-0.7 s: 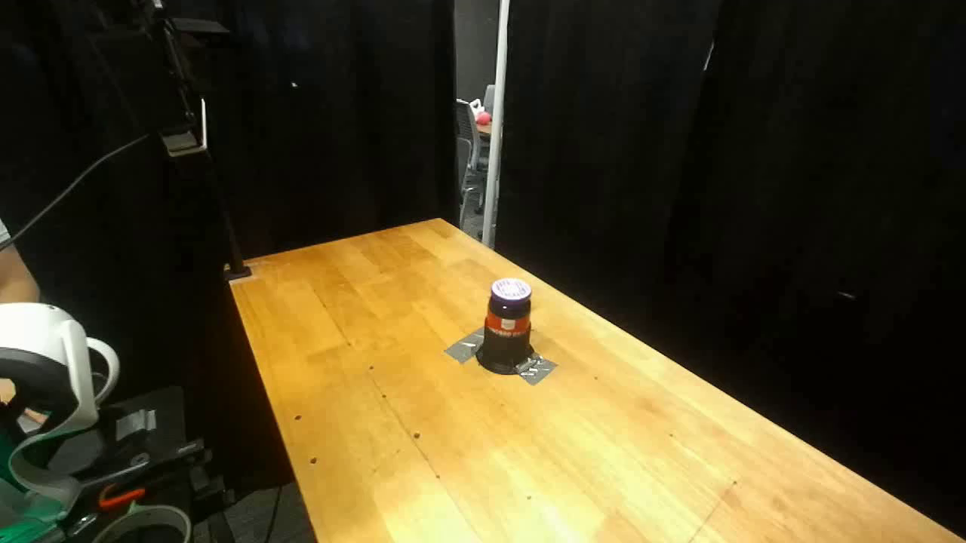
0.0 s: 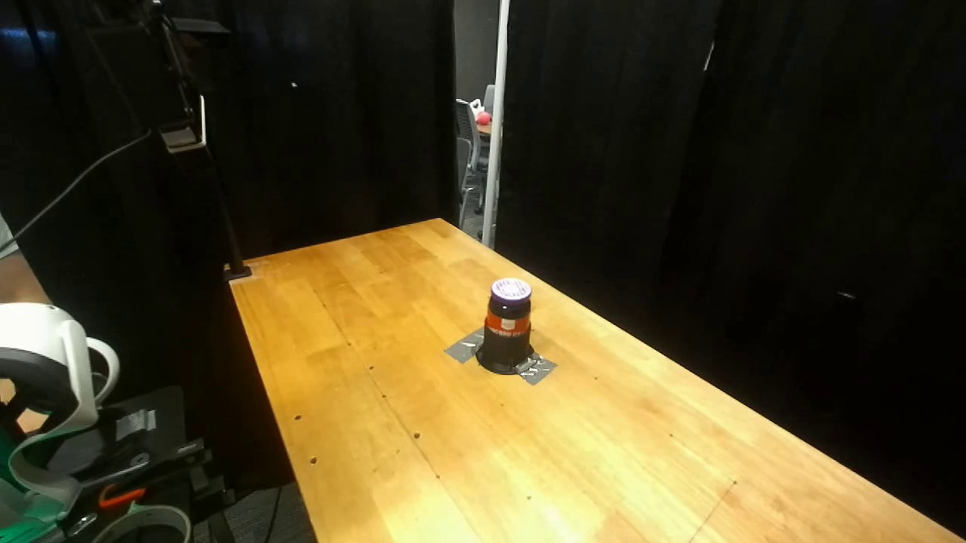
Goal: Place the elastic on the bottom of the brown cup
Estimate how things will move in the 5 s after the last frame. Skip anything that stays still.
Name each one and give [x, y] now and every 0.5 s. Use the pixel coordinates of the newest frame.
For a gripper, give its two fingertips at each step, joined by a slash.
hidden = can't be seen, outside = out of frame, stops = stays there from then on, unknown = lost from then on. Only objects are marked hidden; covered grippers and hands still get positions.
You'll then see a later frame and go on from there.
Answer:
thin white elastic band: [199, 122] [304, 163] [408, 204] [494, 236] [528, 258] [535, 280] [533, 298] [519, 296] [506, 295] [501, 300] [496, 303]
gripper: [206, 168]/[206, 129] [269, 205]/[256, 182] [422, 226]/[393, 214] [522, 250]/[489, 237] [551, 272]/[521, 254] [553, 301]/[526, 278] [546, 319]/[521, 294] [524, 319]/[500, 291] [512, 318]/[488, 290] [507, 322]/[483, 292] [500, 330]/[479, 298]

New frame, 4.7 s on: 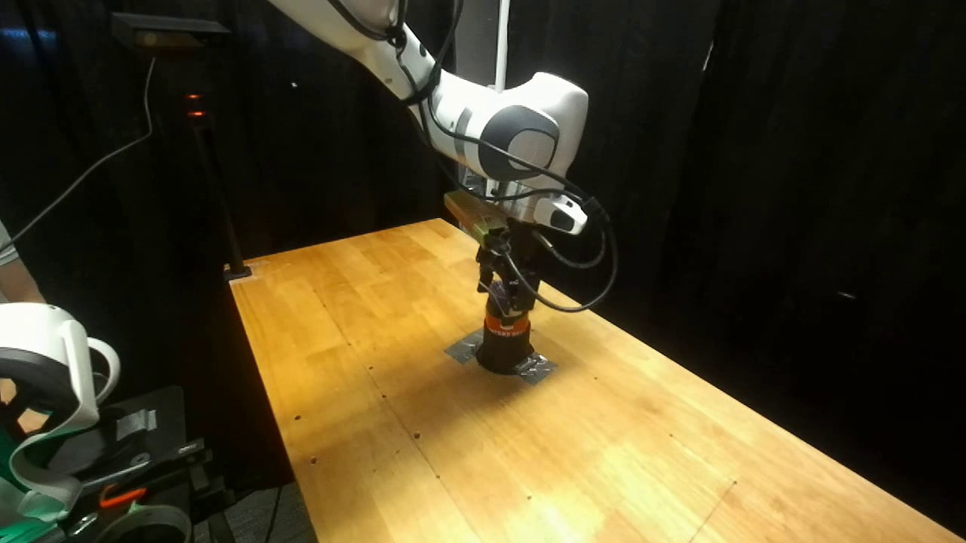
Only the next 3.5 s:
gripper: [506, 324]/[483, 293] [494, 330]/[473, 298] [470, 321]/[461, 308] [479, 324]/[477, 321] [484, 335]/[482, 331] [484, 327]/[482, 322] [486, 314]/[484, 309] [484, 304]/[482, 299]

